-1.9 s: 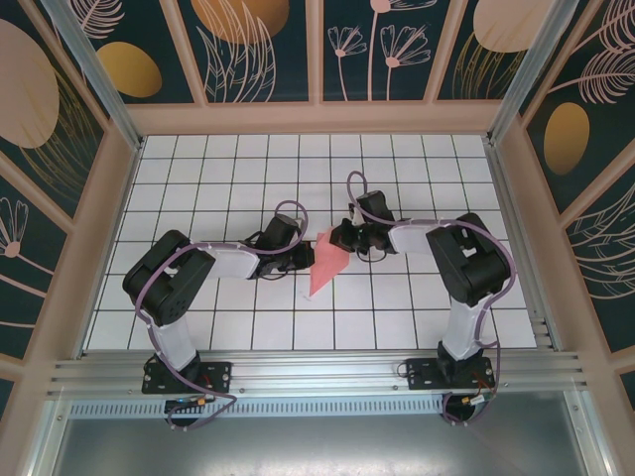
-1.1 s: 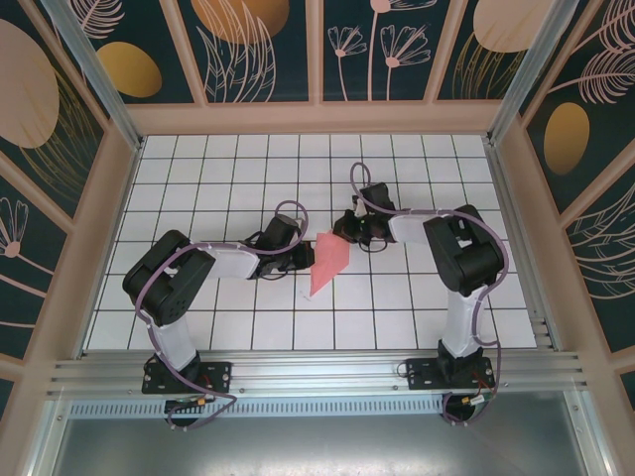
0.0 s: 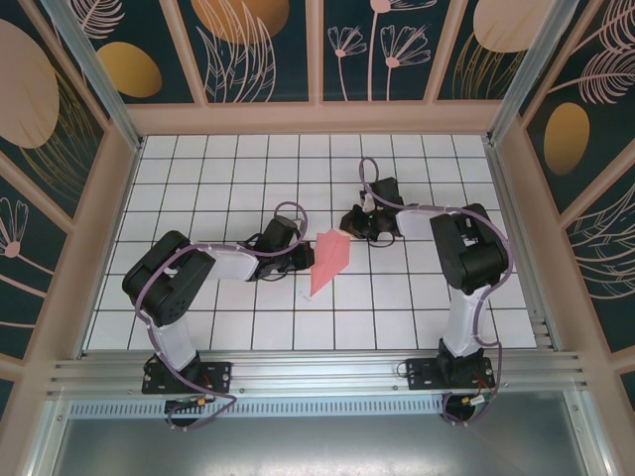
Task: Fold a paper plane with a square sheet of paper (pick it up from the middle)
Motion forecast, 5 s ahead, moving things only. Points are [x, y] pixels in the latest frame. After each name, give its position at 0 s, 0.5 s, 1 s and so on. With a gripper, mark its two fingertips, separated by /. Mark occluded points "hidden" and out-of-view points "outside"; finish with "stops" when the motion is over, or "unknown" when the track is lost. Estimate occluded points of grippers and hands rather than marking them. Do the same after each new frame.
robot's right gripper: [340, 227]/[342, 228] [323, 261]/[324, 261] [321, 266]/[322, 266] [317, 275]/[318, 276] [312, 284]/[313, 284] [309, 290]/[310, 290] [313, 272]/[314, 272] [322, 248]/[323, 249] [334, 242]/[335, 243] [334, 234]/[336, 235] [336, 228]/[338, 229]

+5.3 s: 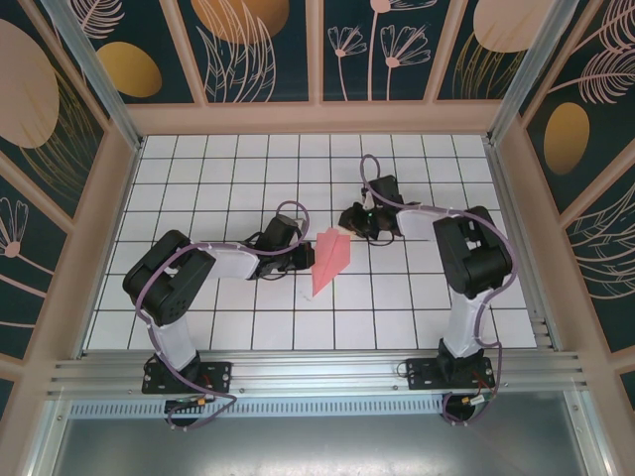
pink folded paper: [329, 258] [330, 258] [330, 258] [330, 258] [329, 258] [327, 258] [328, 258] [329, 256] [347, 232] [341, 253] [329, 266]
robot's left gripper: [312, 259]/[313, 259] [312, 259]/[317, 259] [313, 260]/[317, 259] [313, 260]/[317, 259] [313, 260]/[317, 259] [313, 260]/[317, 260] [313, 260]/[317, 259] [313, 262]/[320, 260] [292, 253]/[310, 248] [236, 249]/[258, 238] [221, 256]/[242, 243]
robot's right gripper: [341, 224]/[345, 227] [349, 252]/[359, 258] [342, 254]/[351, 260] [343, 252]/[352, 258] [340, 254]/[349, 260] [332, 249]/[340, 255] [326, 250]/[333, 255] [328, 253]/[328, 254] [348, 231]/[348, 231] [360, 233]/[361, 233] [312, 266]/[320, 261]

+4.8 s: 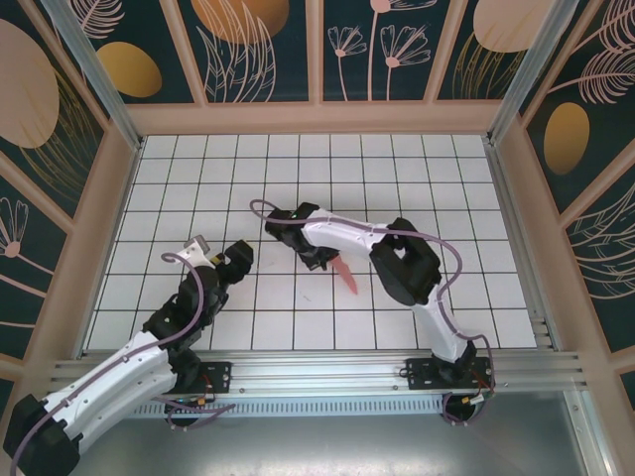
pink folded paper: [337, 265] [317, 269] [316, 268] [317, 268] [318, 267] [320, 265] [322, 262] stops
robot's left gripper: [223, 255]/[244, 242] [226, 260]/[248, 248] [258, 275]/[275, 268] [284, 284]/[299, 278] [296, 280]/[310, 273] [305, 275]/[315, 268] [313, 270]/[314, 269] [312, 262]/[313, 262] [312, 263]/[313, 263] [312, 264]/[312, 264] [305, 265]/[316, 258]
robot's right gripper: [331, 254]/[333, 253] [297, 272]/[315, 264] [319, 268]/[323, 268] [327, 273]/[328, 273] [334, 276]/[335, 276] [334, 275]/[335, 276] [334, 270]/[340, 271] [329, 267]/[338, 261] [323, 281]/[332, 271] [325, 277]/[328, 274] [328, 275]/[329, 275]

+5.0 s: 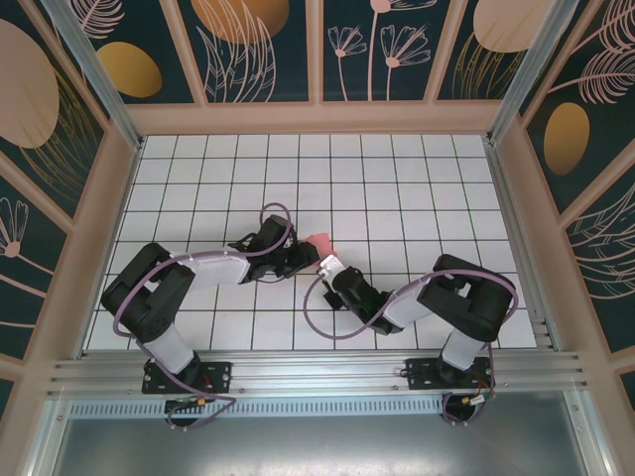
pink folded paper: [323, 260] [334, 260] [337, 261] [338, 262] [333, 263] [328, 264] [327, 264] [329, 263] [334, 261] [340, 261] [343, 262]
robot's left gripper: [305, 265]/[316, 258] [300, 254]/[315, 245] [313, 259]/[325, 252] [327, 260]/[340, 253] [304, 257]/[321, 245] [311, 262]/[318, 257] [314, 260]/[316, 259] [314, 259]/[316, 258] [304, 256]/[319, 247] [302, 243]/[316, 234] [320, 252]/[329, 246]
robot's right gripper: [328, 275]/[329, 275] [336, 273]/[336, 273] [340, 272]/[341, 272] [342, 275]/[342, 275] [335, 279]/[336, 279] [336, 280]/[336, 280] [334, 281]/[339, 276] [339, 279]/[341, 277] [340, 281]/[341, 281] [349, 277]/[349, 277] [350, 276]/[350, 276]

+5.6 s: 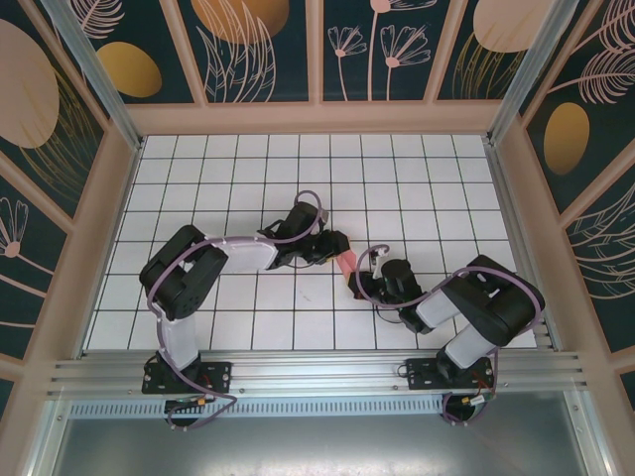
robot's left gripper: [339, 253]/[349, 247] [341, 254]/[350, 250] [341, 253]/[351, 248] [339, 251]/[352, 245] [323, 248]/[337, 242] [331, 255]/[343, 248] [341, 249]/[352, 243] stops

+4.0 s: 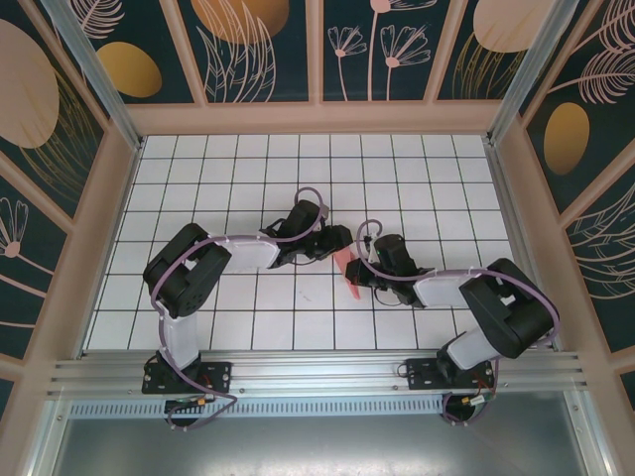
pink folded paper: [345, 263] [348, 263] [351, 264] [353, 264] [354, 264] [355, 264] [356, 265] [358, 265] stops
robot's left gripper: [339, 247]/[351, 240] [336, 246]/[351, 238] [341, 245]/[352, 239] [349, 249]/[360, 243] [349, 251]/[361, 245] [350, 251]/[361, 245] [351, 250]/[362, 245] [352, 241]/[364, 236] [359, 257]/[370, 253] stops
robot's right gripper: [347, 270]/[347, 270] [349, 273]/[349, 273] [354, 270]/[354, 270] [353, 273]/[353, 273] [353, 273]/[355, 275] [359, 278]/[361, 279] [363, 281]/[363, 281] [365, 281]/[365, 281] [364, 282]/[364, 282] [365, 281]/[365, 282] [369, 276]/[375, 281]

